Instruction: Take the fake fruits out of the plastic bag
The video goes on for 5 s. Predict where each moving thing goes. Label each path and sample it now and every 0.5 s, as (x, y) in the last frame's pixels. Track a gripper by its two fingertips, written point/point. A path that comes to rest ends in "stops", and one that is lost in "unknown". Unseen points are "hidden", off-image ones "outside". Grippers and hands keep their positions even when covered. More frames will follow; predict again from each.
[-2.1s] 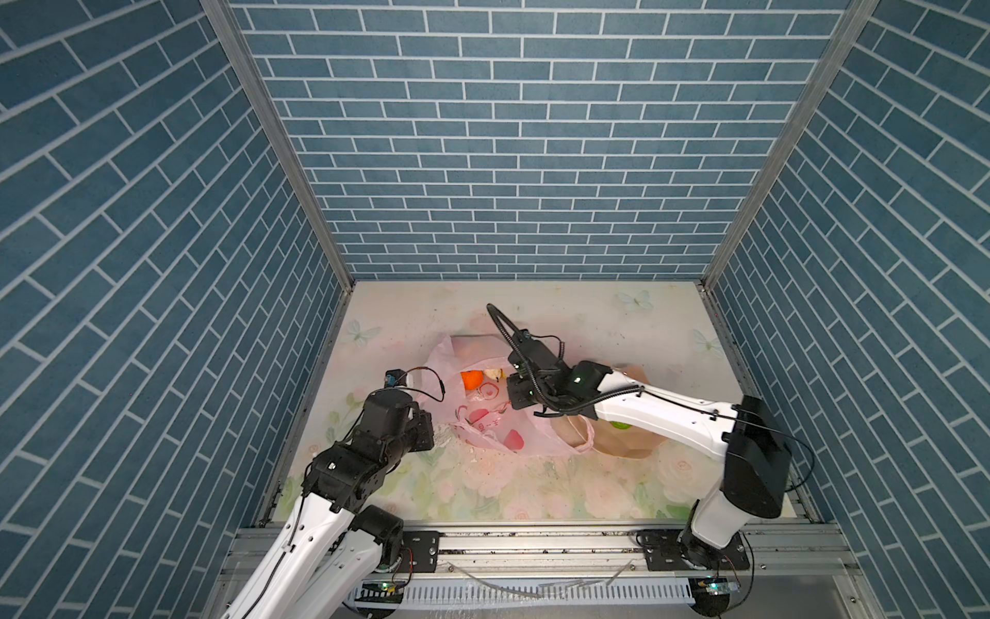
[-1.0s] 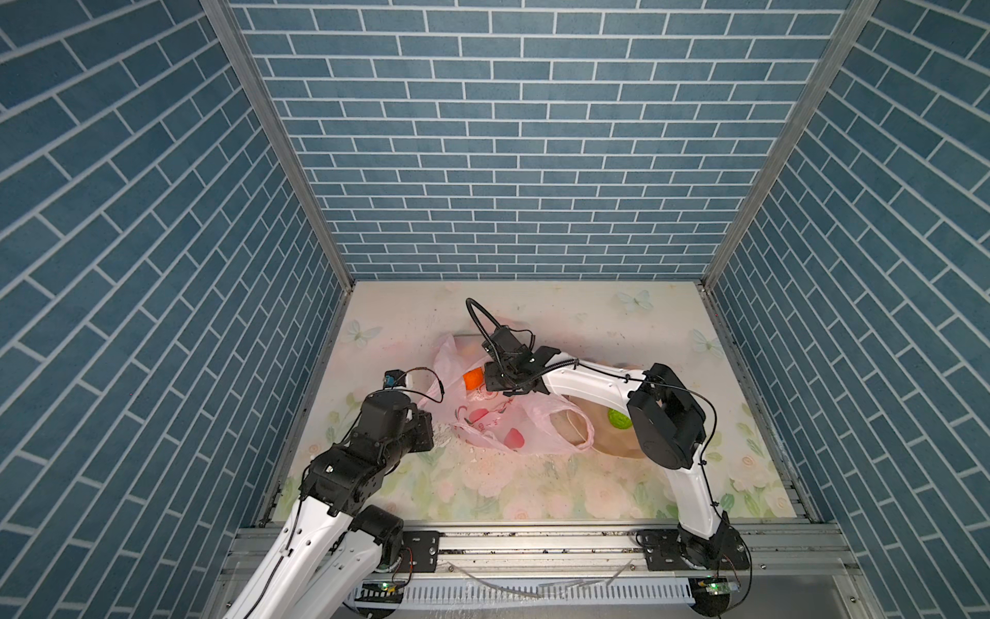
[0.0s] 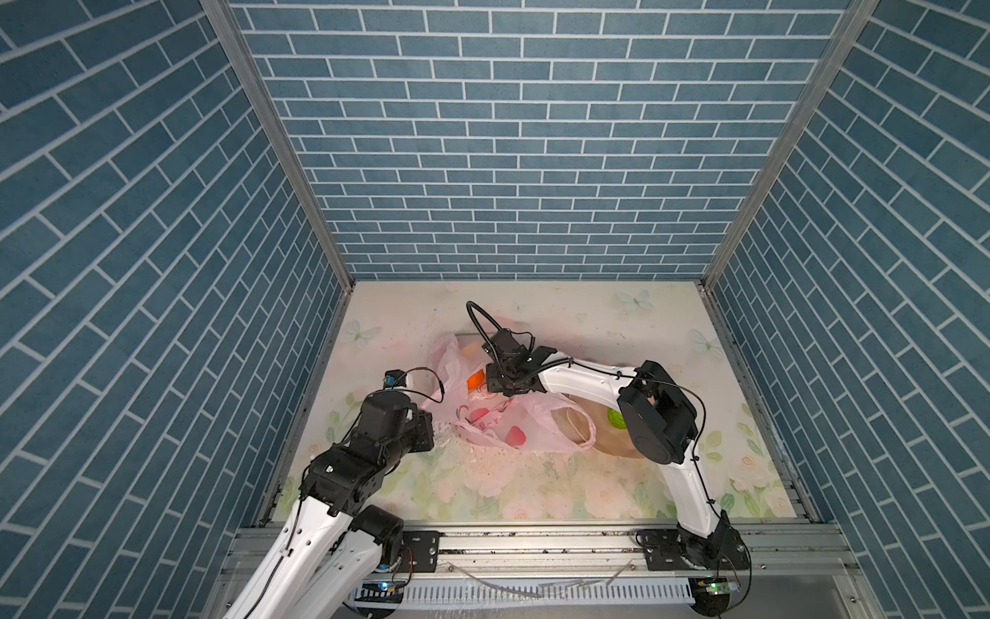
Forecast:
beige fake pear: hidden hidden hidden hidden hidden (493, 383) (494, 385) (496, 388) (505, 386) (526, 376) (548, 365)
robot's right gripper: (493, 379)/(500, 379) (493, 378)/(498, 378) (491, 379)/(498, 379) (494, 380)/(495, 380) (495, 382)/(496, 382) (503, 401)/(504, 401) (502, 406)/(503, 406) (506, 409)/(507, 409) (514, 410)/(515, 410) (532, 411)/(533, 411) (564, 385)/(565, 385)

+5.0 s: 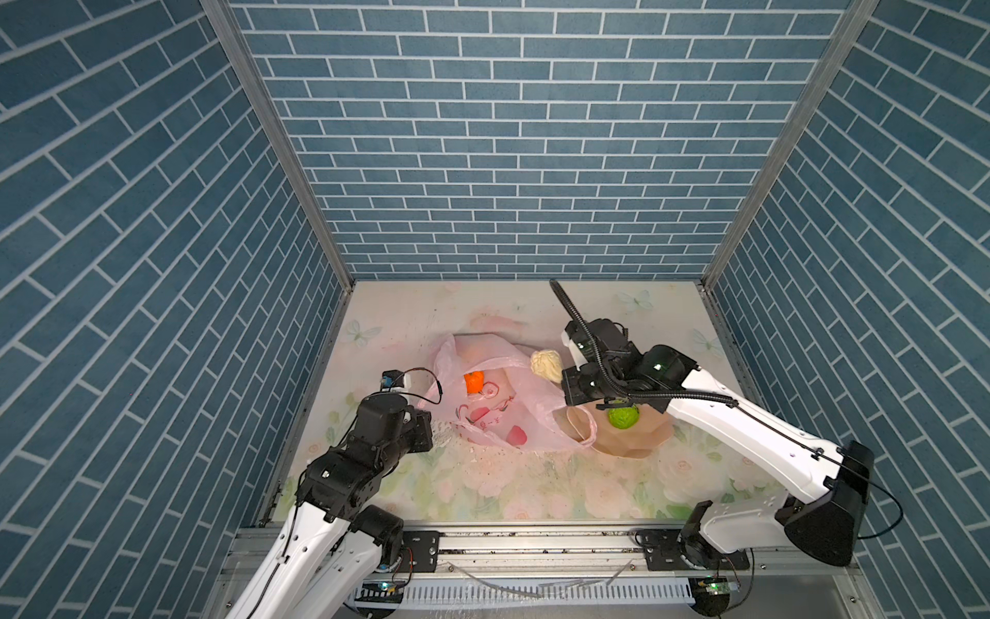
beige fake pear: (548, 365) (607, 363) (630, 385) (630, 395) (624, 399) (621, 404) (625, 412) (625, 412) hidden hidden hidden
robot's right gripper: (564, 385)/(565, 385) (622, 380)/(624, 380) (643, 409)/(644, 409) (644, 416)/(645, 416) (639, 416)/(644, 416) (638, 416)/(651, 418) (580, 372)/(594, 371) (480, 377)/(494, 374) (460, 369)/(481, 367) stops

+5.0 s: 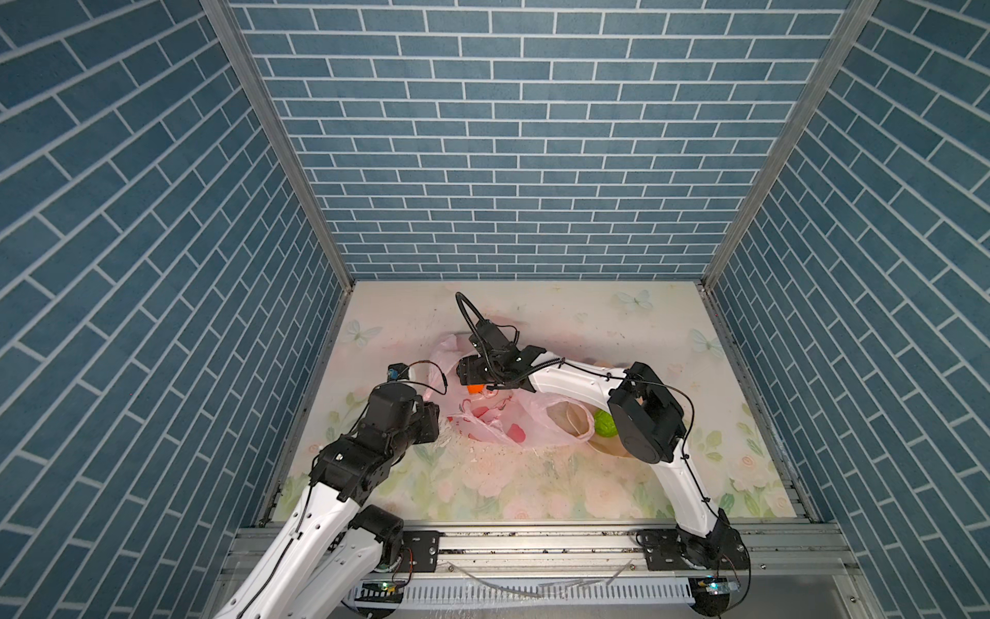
fake orange: (475, 384) (474, 384) (472, 385) (470, 385) hidden (473, 386) (498, 387) (566, 375) (617, 374) hidden hidden
robot's left gripper: (418, 411)/(438, 409) (420, 395)/(424, 395) (409, 407)/(412, 407) (418, 416)/(421, 416) stops
robot's right gripper: (457, 371)/(482, 369) (456, 367)/(481, 366) (459, 371)/(483, 369) (462, 383)/(486, 380) (465, 380)/(478, 379) (466, 395)/(481, 390) (482, 404)/(497, 399) (570, 372)/(588, 370) (614, 386)/(631, 387) (600, 390)/(617, 391) (595, 394)/(611, 395)

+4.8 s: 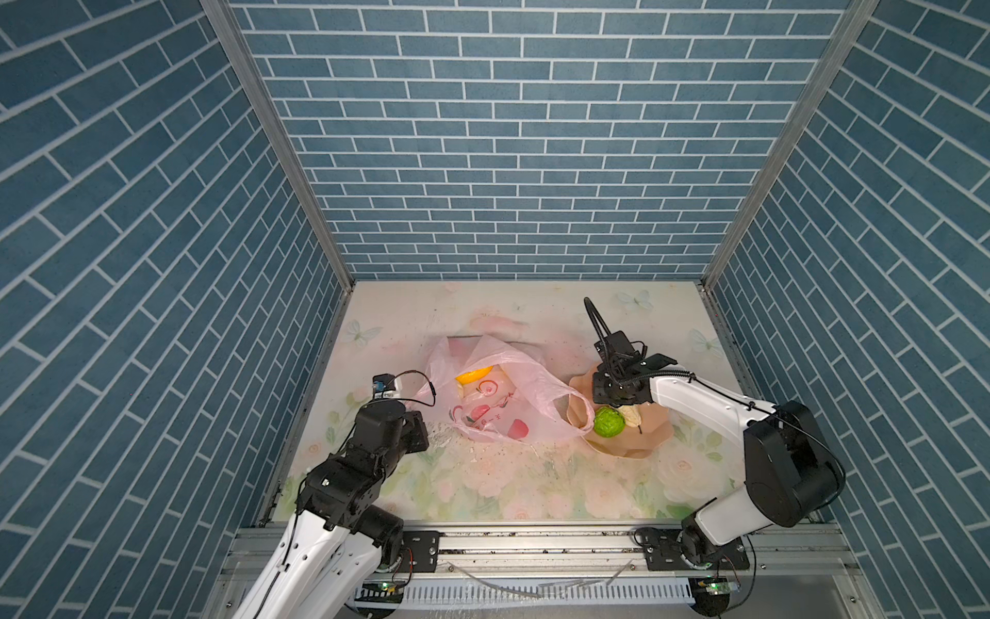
robot's left gripper: (416, 415)/(419, 414) (416, 415)/(419, 414) (416, 415)/(418, 414) (415, 417)/(418, 416) (420, 420)/(423, 419) (423, 427)/(424, 426) (426, 432)/(427, 432) (427, 432)/(428, 431) stops
robot's right gripper: (596, 393)/(612, 394) (595, 394)/(612, 394) (593, 396)/(618, 395) (595, 374)/(617, 373) (513, 391)/(527, 388) (471, 380)/(486, 383) (467, 361)/(483, 369) (468, 363)/(484, 370) (465, 363)/(480, 370) stops

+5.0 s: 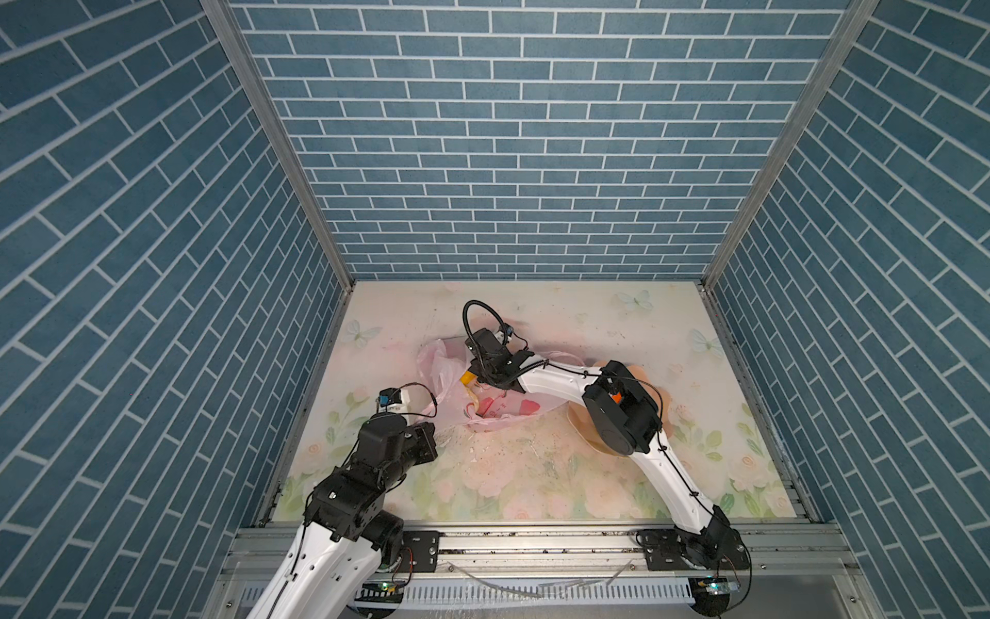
yellow fake banana: (478, 371) (482, 373) (480, 372) (480, 373) (483, 375) (492, 376) (497, 380) (516, 396) (556, 398) (611, 398) (645, 419)
robot's left gripper: (433, 427)/(434, 426) (434, 422)/(435, 421) (426, 413)/(427, 413) (422, 410)/(423, 410) stops
robot's right gripper: (472, 360)/(479, 363) (482, 361)/(488, 365) (484, 354)/(491, 358) (484, 353)/(491, 357) (490, 355)/(497, 358) (495, 360)/(503, 364) (496, 361)/(503, 363) (510, 378)/(517, 380) (547, 385)/(555, 386) (625, 370)/(634, 373) (657, 409)/(666, 414)

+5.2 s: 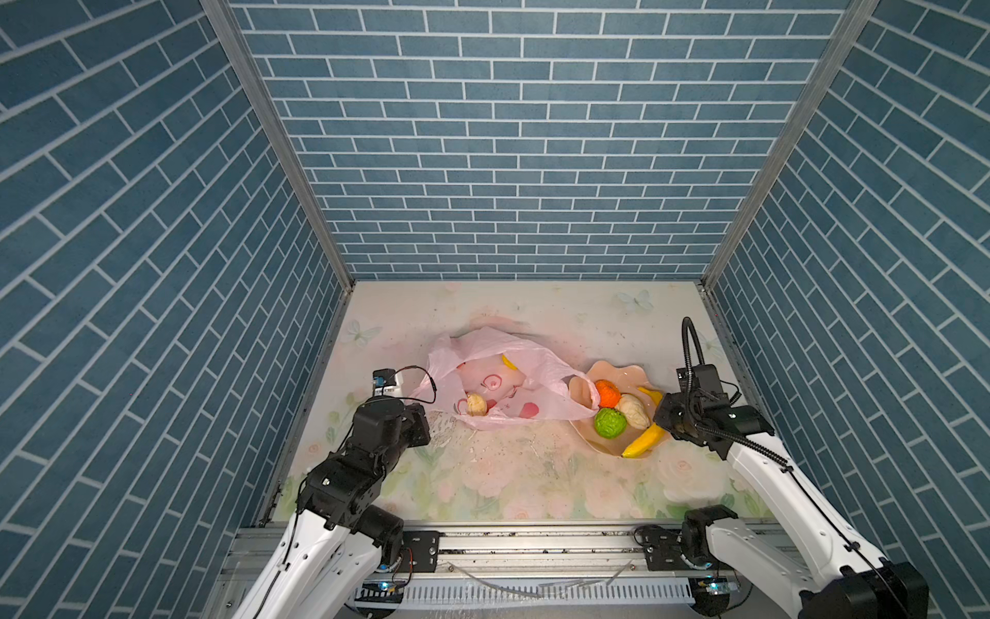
robot's right gripper: (659, 413)/(668, 418) (657, 408)/(665, 413) (653, 414)/(662, 419) (649, 412)/(665, 422) (648, 403)/(671, 417) (623, 369)/(640, 374) (503, 389)/(516, 385) (474, 430)/(486, 424) (470, 421)/(495, 411) (455, 399)/(484, 389) (458, 403)/(485, 394)

